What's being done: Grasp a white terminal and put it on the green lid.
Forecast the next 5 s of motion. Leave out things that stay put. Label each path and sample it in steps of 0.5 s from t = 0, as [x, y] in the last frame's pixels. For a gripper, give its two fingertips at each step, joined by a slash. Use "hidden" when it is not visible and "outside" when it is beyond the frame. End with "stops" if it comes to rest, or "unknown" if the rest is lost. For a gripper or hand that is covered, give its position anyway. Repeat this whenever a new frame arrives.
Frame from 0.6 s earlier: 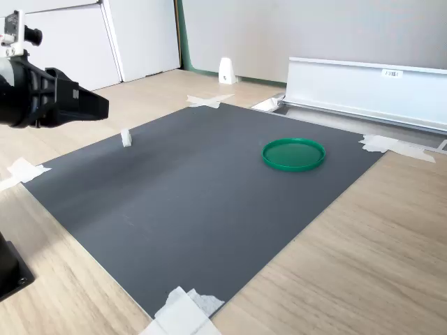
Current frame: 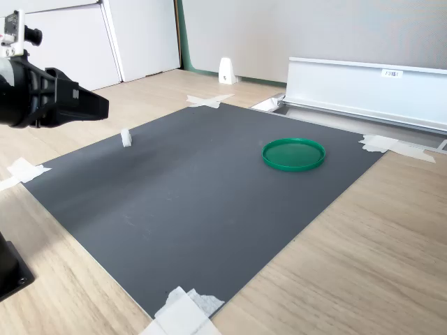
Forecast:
gripper: [101, 108]/[101, 108] [99, 90]/[99, 90] [113, 45]/[113, 45] [105, 24]/[134, 16] [78, 1]/outside [105, 56]/[148, 48] [113, 107]/[154, 99] [122, 123]/[160, 115] [107, 95]/[147, 87] [99, 103]/[140, 95] [106, 128]/[145, 121]

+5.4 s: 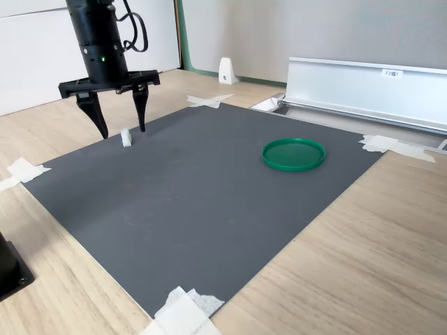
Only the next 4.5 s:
white terminal block: [126, 137] [126, 137] [126, 137] [145, 111] [168, 77] [214, 96] [266, 129] [297, 148] stops
gripper: [106, 133]/[145, 127] [111, 138]/[149, 131] [110, 138]/[139, 133] [122, 136]/[128, 135] [155, 83]/[160, 81] [258, 87]/[265, 85] [292, 141]/[299, 141] [282, 144]/[315, 139] outside outside

